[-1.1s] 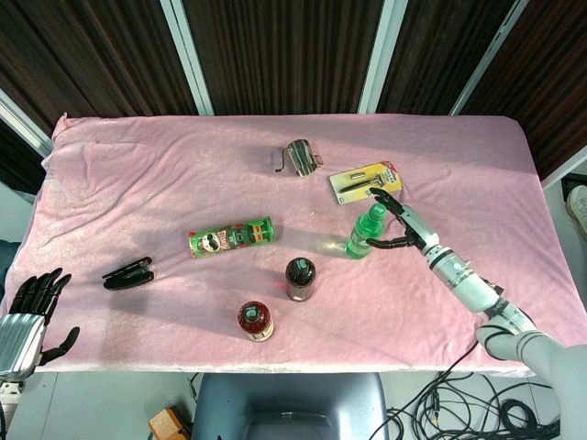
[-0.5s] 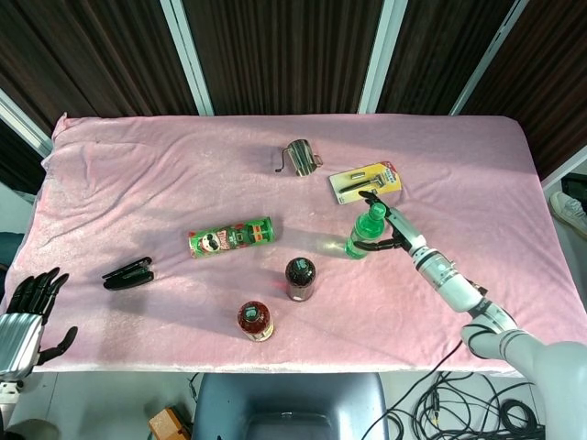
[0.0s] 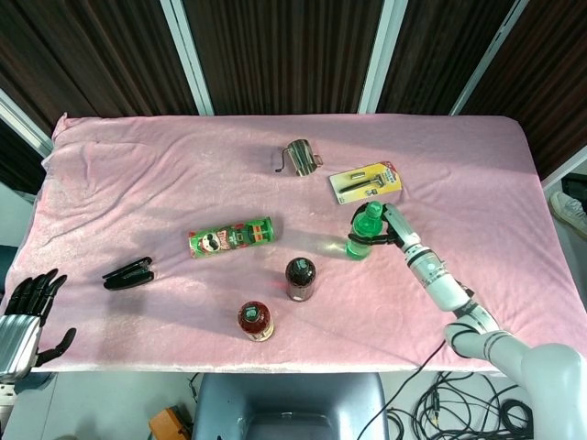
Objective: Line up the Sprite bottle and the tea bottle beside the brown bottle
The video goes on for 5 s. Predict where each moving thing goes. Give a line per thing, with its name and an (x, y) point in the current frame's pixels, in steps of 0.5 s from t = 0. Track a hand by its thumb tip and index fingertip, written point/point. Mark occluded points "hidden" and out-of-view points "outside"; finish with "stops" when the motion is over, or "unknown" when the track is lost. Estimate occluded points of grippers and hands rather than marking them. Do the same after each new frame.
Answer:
green Sprite bottle: (365, 230) (364, 237) (334, 269) (336, 270) (336, 271) (333, 272) (334, 274) stops
left robot hand: (73, 329)/(66, 275) (74, 329)/(67, 275) (73, 329)/(65, 276) (73, 331)/(65, 277) (74, 331)/(67, 277) (74, 331)/(68, 277) (75, 331)/(69, 277) (76, 332)/(70, 278) (84, 334)/(78, 280) (122, 350)/(120, 291) (178, 366)/(179, 302)
right robot hand: (349, 236)/(353, 217) (348, 244)/(351, 223) (318, 277)/(321, 254) (318, 278)/(322, 255) (316, 279)/(321, 255) (313, 280)/(317, 256) (315, 283)/(316, 255) (322, 289)/(316, 244) (340, 298)/(332, 235) (392, 319)/(387, 252) (444, 340)/(444, 275)

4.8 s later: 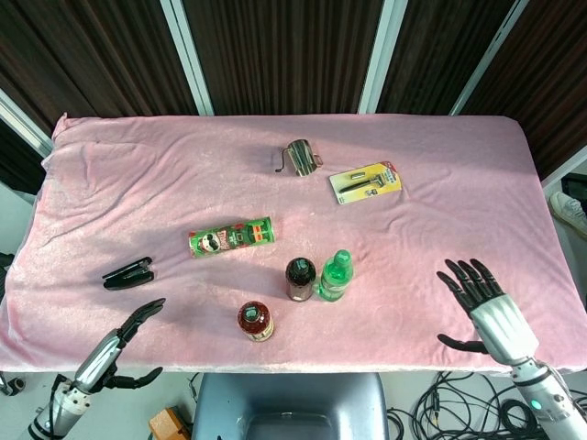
amber tea bottle: (256, 322) (256, 322) (256, 322) (256, 322) (257, 321) (246, 300) (252, 273) (263, 276) (267, 282) stops
left robot hand: (161, 368)/(163, 305) (202, 361)/(204, 297) (233, 353)/(236, 294) (249, 342)/(254, 301) (252, 337)/(256, 302) (242, 317)/(243, 282) (250, 289)/(248, 254) (260, 290)/(258, 256) (264, 296)/(263, 263) (264, 298)/(265, 263) (257, 296)/(256, 248)
right robot hand: (438, 336)/(437, 272) (451, 346)/(454, 279) (452, 348)/(454, 280) (453, 351)/(455, 282) (453, 352)/(454, 283) (451, 353)/(451, 283) stops

